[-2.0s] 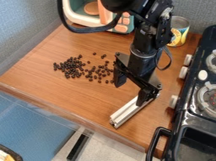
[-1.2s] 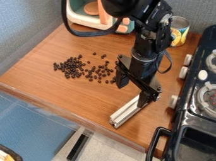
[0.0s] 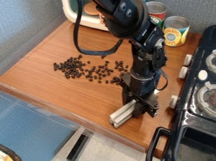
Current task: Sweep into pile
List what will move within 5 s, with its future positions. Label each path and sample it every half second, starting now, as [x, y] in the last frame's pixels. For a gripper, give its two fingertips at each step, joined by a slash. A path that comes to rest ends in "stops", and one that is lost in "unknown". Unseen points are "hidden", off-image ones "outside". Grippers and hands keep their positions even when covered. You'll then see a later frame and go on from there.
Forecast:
silver metal bar: [135, 107] [132, 93] [93, 76] [53, 66] [39, 60] [40, 58] [46, 60] [47, 60] [44, 61] [55, 63] [67, 65]
black robot gripper: [127, 106]/[137, 116] [124, 94]/[134, 103] [85, 77]/[96, 84] [45, 67]/[57, 73] [31, 61]/[43, 66] [33, 59]/[44, 64] [39, 60]/[50, 65] [39, 61]/[50, 66] [37, 62]/[47, 67] [47, 64]/[57, 70] [59, 66]/[70, 72]

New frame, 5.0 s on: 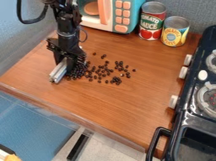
silver metal bar: [67, 65] [81, 65] [95, 68] [102, 69] [117, 70] [115, 71] [98, 74] [82, 72] [75, 80] [78, 81] [88, 84]
black beans: [95, 70] [101, 71] [108, 73] [114, 75] [127, 77] [129, 78] stops
black robot gripper: [59, 66]/[70, 72] [73, 66]/[83, 72] [87, 68]/[98, 74] [94, 70]/[105, 75] [109, 72]/[121, 76] [108, 73]/[120, 78] [90, 76]/[102, 81] [75, 74]/[87, 78] [68, 82]/[80, 86] [72, 84]/[84, 87] [81, 87]/[94, 89]

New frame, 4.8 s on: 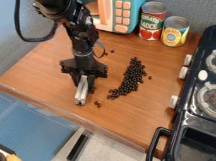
silver metal bar: [84, 83] [93, 85] [103, 86] [113, 84] [102, 85] [87, 72] [74, 61] [68, 51] [74, 50] [80, 50] [102, 53]
black robot gripper: [77, 86]/[90, 88] [87, 88]/[100, 90] [97, 89]/[110, 90] [107, 89]/[120, 89] [95, 90]/[109, 91] [80, 77]/[93, 79] [66, 62]/[77, 68] [62, 50]/[71, 57] [69, 49]/[76, 56] [75, 48]/[81, 56] [97, 51]/[103, 59]

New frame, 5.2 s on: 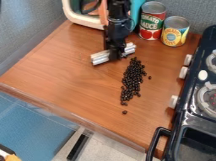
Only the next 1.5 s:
silver metal bar: [113, 54] [118, 55] [97, 46] [79, 65]
black robot gripper: [108, 53]/[114, 61] [113, 54]/[119, 62] [92, 45]/[98, 53] [71, 65]/[81, 71]

